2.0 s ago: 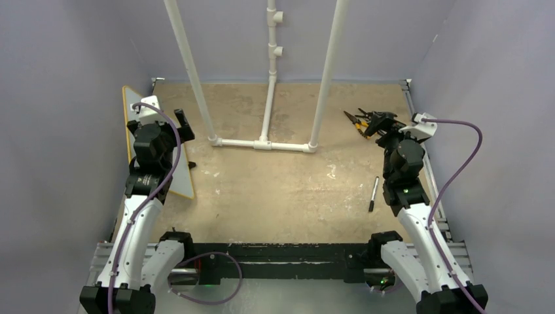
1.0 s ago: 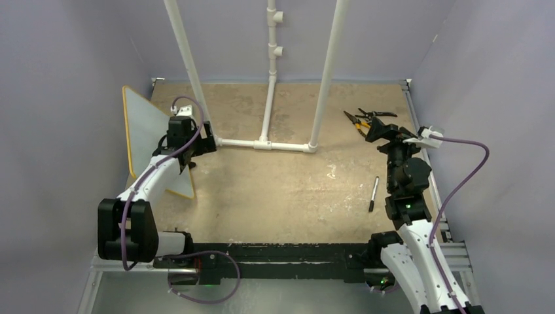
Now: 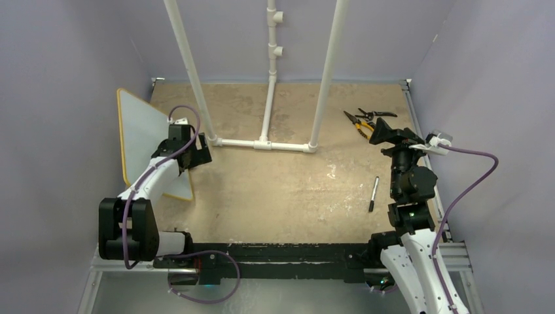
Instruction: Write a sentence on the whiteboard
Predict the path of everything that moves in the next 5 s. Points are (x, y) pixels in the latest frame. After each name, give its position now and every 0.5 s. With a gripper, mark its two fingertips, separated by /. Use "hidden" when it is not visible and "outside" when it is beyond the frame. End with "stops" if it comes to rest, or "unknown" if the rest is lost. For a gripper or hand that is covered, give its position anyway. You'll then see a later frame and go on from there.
robot's left gripper: (182, 165)/(206, 158) (190, 165)/(206, 163) (192, 160)/(206, 159) (191, 158)/(205, 157) (195, 166)/(209, 165) (193, 178)/(207, 174) (184, 177)/(196, 169) (185, 172)/(192, 167) (183, 175)/(187, 171) (177, 178)/(179, 176) (170, 187)/(173, 185)

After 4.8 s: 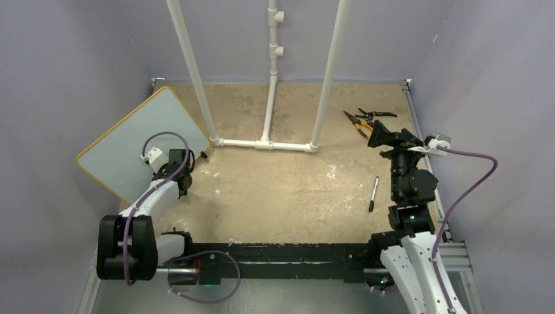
yellow-framed whiteboard: (148, 150) (142, 152) (147, 154) (153, 159) (159, 160) (164, 161) (169, 163) stops
robot's left gripper: (172, 185)/(174, 182) (168, 189)/(170, 186) (172, 189)/(175, 187) (178, 193)/(181, 191) (186, 194)/(188, 192) (189, 196)/(192, 194) (195, 199)/(198, 197) (207, 203)/(208, 203) (204, 197)/(215, 191) (219, 146)/(235, 145) (213, 89)/(231, 91)
robot's right gripper: (378, 120)/(403, 127) (377, 120)/(403, 128) (375, 120)/(401, 127) (375, 120)/(401, 127) (374, 120)/(400, 127) (374, 120)/(400, 127) (374, 120)/(400, 127) (374, 120)/(400, 127) (357, 124)/(383, 120) (309, 148)/(327, 131) (254, 169)/(266, 156)

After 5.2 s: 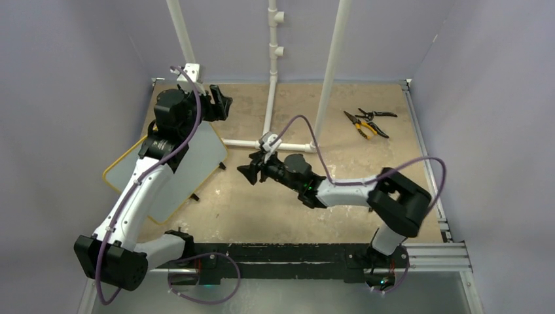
yellow-framed whiteboard: (170, 162) (170, 162) (170, 162) (170, 162) (174, 161) (202, 161) (231, 161) (234, 160) stops
robot's left gripper: (212, 95)/(231, 98) (205, 88)/(224, 91) (208, 90)/(226, 93) (208, 90)/(226, 93) (210, 91)/(228, 94) (218, 82)/(235, 88) (222, 90)/(238, 94) (187, 114)/(210, 112) (162, 150)/(187, 142) (173, 172)/(196, 163) (186, 175)/(207, 167)
robot's right gripper: (238, 166)/(249, 155) (219, 166)/(228, 156) (218, 172)/(225, 164) (220, 168)/(222, 166) (229, 171)/(229, 170) (256, 173)/(257, 172) (279, 171)/(279, 171) (281, 167)/(299, 160) (295, 159)/(317, 155) (307, 153)/(329, 151) (310, 150)/(333, 150)

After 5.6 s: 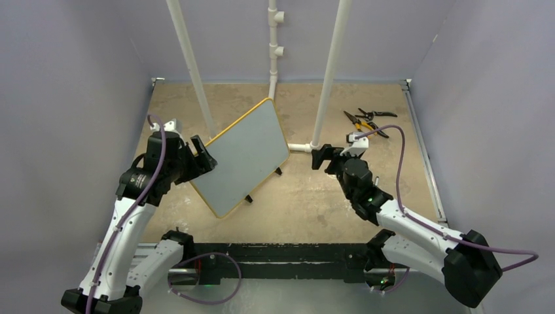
robot's left gripper: (195, 170)/(215, 162) (168, 138)/(197, 133) (188, 102)/(216, 104) (182, 95)/(211, 97) (180, 96)/(209, 97) (180, 96)/(209, 97) (178, 95)/(208, 96) (178, 95)/(208, 96) (179, 95)/(209, 97) (187, 96)/(216, 99) (191, 97)/(220, 100)
robot's right gripper: (314, 149)/(337, 150) (329, 138)/(353, 145) (375, 151)/(392, 169) (373, 170)/(386, 182) (373, 172)/(382, 179) (367, 169)/(375, 174) (363, 172)/(371, 175) (365, 178)/(366, 179) (361, 178)/(362, 179) (369, 169)/(383, 183) (374, 180)/(387, 196)

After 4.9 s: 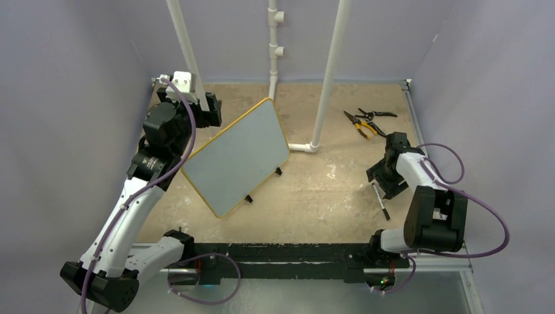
white marker with black cap: (381, 201) (380, 204) (371, 205) (365, 208) (362, 210) (362, 210) (362, 210) (364, 209) hidden hidden (317, 160)
robot's left gripper: (190, 97)/(220, 100) (191, 96)/(220, 100) (191, 96)/(221, 100) (193, 97)/(223, 101) (195, 97)/(225, 102) (196, 97)/(225, 102) (196, 97)/(226, 103) (197, 97)/(226, 103) (197, 98)/(227, 103) (212, 87)/(239, 95) (263, 102)/(281, 111)
robot's right gripper: (372, 181)/(385, 196) (373, 184)/(385, 200) (359, 183)/(373, 200) (344, 188)/(361, 202) (348, 189)/(362, 207) (349, 193)/(359, 211) (352, 195)/(358, 209) (351, 197)/(355, 207) (347, 192)/(347, 192) (332, 186)/(332, 187) (313, 181)/(313, 181)

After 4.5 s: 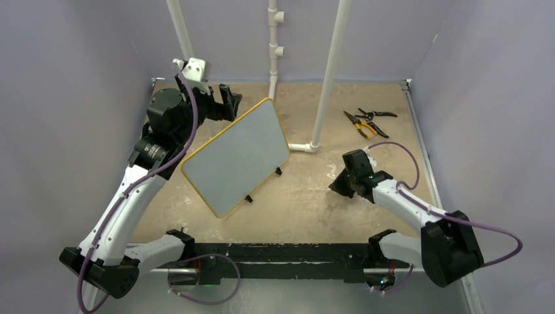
white marker with black cap: hidden (317, 160) (302, 158) (296, 156) (291, 155) (287, 149) (283, 139) (276, 135) stops
robot's left gripper: (214, 87)/(241, 95) (265, 102)/(282, 112) (289, 123)/(302, 131) (289, 127)/(298, 132) (295, 133)/(297, 134) (287, 125)/(288, 126) (275, 116)/(276, 116) (261, 113)/(262, 113) (257, 112)/(257, 112) stops
robot's right gripper: (331, 186)/(332, 187) (312, 181)/(312, 181) (299, 179)/(299, 178) (294, 177)/(294, 177) (293, 176)/(293, 175) (291, 172)/(299, 161) (290, 155)/(291, 144) (286, 153)/(284, 143) (281, 147)/(278, 140) (279, 144)/(277, 141) (279, 143)/(277, 139)

